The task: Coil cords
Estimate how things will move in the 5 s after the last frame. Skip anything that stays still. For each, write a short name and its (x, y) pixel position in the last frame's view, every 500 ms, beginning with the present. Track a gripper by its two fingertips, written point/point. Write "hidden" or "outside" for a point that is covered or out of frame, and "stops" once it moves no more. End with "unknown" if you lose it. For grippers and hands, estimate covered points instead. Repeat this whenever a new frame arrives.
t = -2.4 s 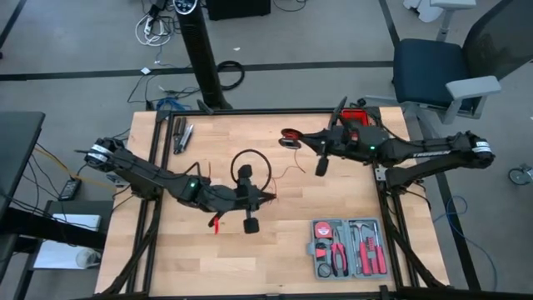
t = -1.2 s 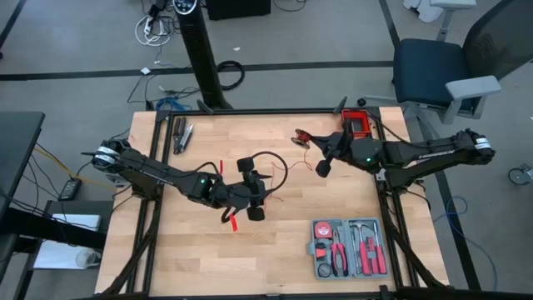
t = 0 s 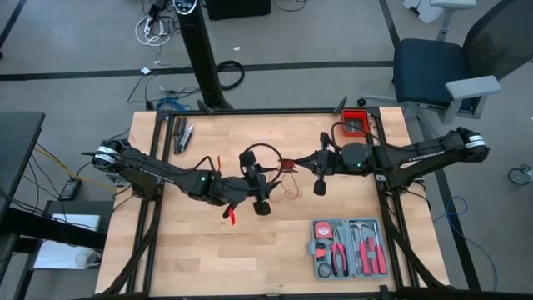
spool of red wire: (287, 166) (282, 170) (281, 170) (281, 169) (282, 166) (282, 163) (283, 161) (283, 160) (284, 164) (286, 185) (286, 188)
robot's left gripper: (277, 169)/(281, 181) (279, 174)/(280, 176) (277, 172)/(277, 172) (279, 172)/(279, 172) (280, 168)/(280, 168) (280, 169)/(280, 169) (280, 168)/(280, 168) (281, 167)/(281, 167) (281, 172)/(281, 172) (282, 191)/(282, 191) (283, 192)/(283, 192)
robot's right gripper: (294, 162)/(294, 162) (289, 166)/(289, 166) (296, 168)/(296, 163) (299, 172)/(299, 167) (292, 185)/(291, 180) (295, 187)/(294, 182) (294, 187)/(293, 182) (294, 183)/(293, 181) (302, 177)/(302, 177) (304, 182)/(304, 182) (301, 155)/(301, 155)

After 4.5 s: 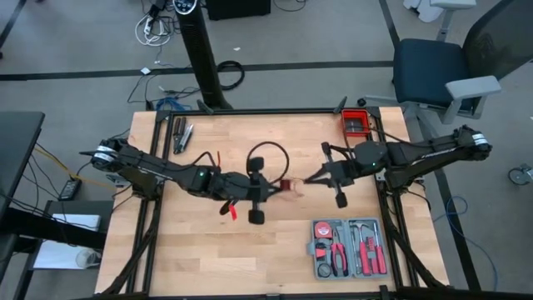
spool of red wire: (286, 185) (286, 188) (281, 170) (280, 168) (280, 169) (282, 173) (283, 178) (288, 198) stops
robot's left gripper: (282, 191)/(282, 191) (283, 192)/(283, 192) (278, 174)/(278, 174) (277, 175)/(277, 175) (278, 174)/(278, 174) (277, 173)/(277, 173) (281, 183)/(281, 183) (284, 207)/(284, 207) stops
robot's right gripper: (304, 182)/(304, 182) (301, 155)/(301, 155) (315, 156)/(316, 151) (298, 177)/(297, 171) (290, 180)/(289, 174) (289, 176)/(289, 175) (299, 175)/(299, 175) (300, 188)/(300, 188) (307, 193)/(307, 193) (304, 185)/(304, 185) (280, 187)/(280, 187)

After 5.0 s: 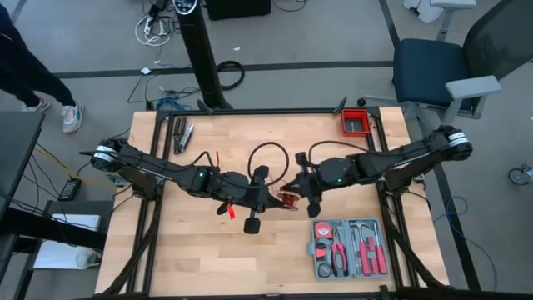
spool of red wire: (288, 201) (288, 189) (289, 177) (287, 178) (285, 185) (284, 187) (283, 187) (283, 187) (290, 172) (296, 157) (296, 155)
robot's left gripper: (283, 206)/(283, 206) (285, 203)/(285, 203) (286, 182)/(286, 182) (283, 183)/(283, 183) (279, 191)/(279, 191) (278, 196)/(278, 196) (279, 196)/(279, 196) (278, 193)/(278, 194) (271, 181)/(273, 187) stops
robot's right gripper: (280, 187)/(280, 187) (284, 187)/(284, 187) (309, 175)/(309, 174) (319, 164)/(319, 161) (300, 182)/(299, 178) (296, 191)/(296, 187) (291, 190)/(291, 186) (289, 182)/(289, 182) (292, 172)/(292, 172) (304, 153)/(304, 153) (308, 149)/(308, 149)

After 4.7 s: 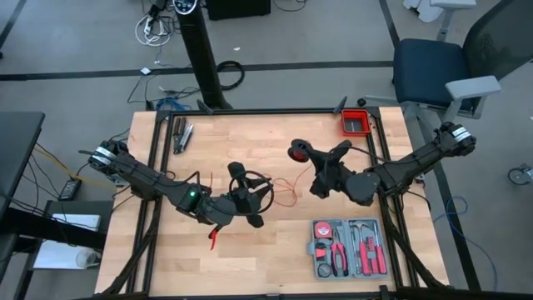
spool of red wire: (299, 151) (294, 158) (290, 167) (294, 176) (297, 170) (291, 168) (286, 171) (290, 175) (293, 176) (290, 173) (285, 169)
robot's left gripper: (271, 178)/(272, 184) (271, 178)/(272, 184) (270, 177)/(272, 182) (278, 182)/(279, 188) (282, 173)/(283, 179) (283, 173)/(284, 180) (282, 173)/(284, 180) (282, 175)/(284, 182) (282, 172)/(284, 180) (278, 173)/(280, 180) (277, 170)/(279, 178)
robot's right gripper: (308, 149)/(308, 149) (307, 150)/(307, 150) (297, 167)/(297, 167) (302, 167)/(302, 167) (305, 165)/(305, 165) (298, 163)/(298, 163) (291, 165)/(291, 165) (296, 171)/(296, 171) (297, 171)/(297, 171) (298, 160)/(298, 160) (291, 163)/(291, 163)

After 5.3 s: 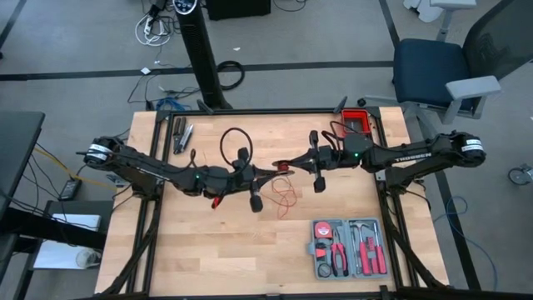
spool of red wire: (283, 167) (275, 158) (274, 152) (274, 153) (274, 155) (274, 161) (276, 180) (278, 202) (276, 194) (273, 177) (273, 173)
robot's left gripper: (277, 171)/(278, 172) (271, 166)/(271, 166) (271, 161)/(271, 161) (271, 163)/(271, 163) (270, 164)/(270, 164) (269, 167)/(269, 167) (272, 193)/(272, 193) (270, 210)/(270, 210) (273, 177)/(273, 177) (265, 159)/(265, 159) (270, 182)/(270, 182)
robot's right gripper: (288, 164)/(288, 164) (308, 156)/(309, 152) (293, 170)/(294, 166) (283, 177)/(283, 173) (292, 172)/(292, 172) (323, 170)/(323, 170) (318, 159)/(318, 159) (282, 162)/(282, 162) (298, 184)/(298, 184) (322, 176)/(322, 176) (344, 149)/(344, 149)

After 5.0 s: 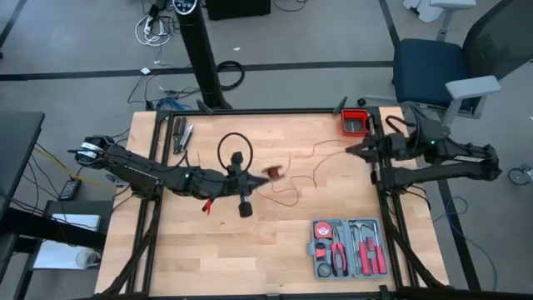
spool of red wire: (273, 173) (276, 215) (270, 230) (276, 209) (281, 187) (281, 177) stops
robot's left gripper: (270, 182)/(270, 182) (267, 220)/(266, 220) (259, 233)/(259, 233) (268, 216)/(268, 216) (274, 193)/(274, 193) (274, 184)/(274, 184) stops
robot's right gripper: (344, 149)/(344, 149) (317, 134)/(317, 134) (292, 149)/(292, 148) (308, 157)/(309, 153) (311, 172)/(311, 168) (297, 184)/(296, 180) (296, 191)/(295, 187) (295, 190)/(294, 186) (291, 189)/(290, 186) stops

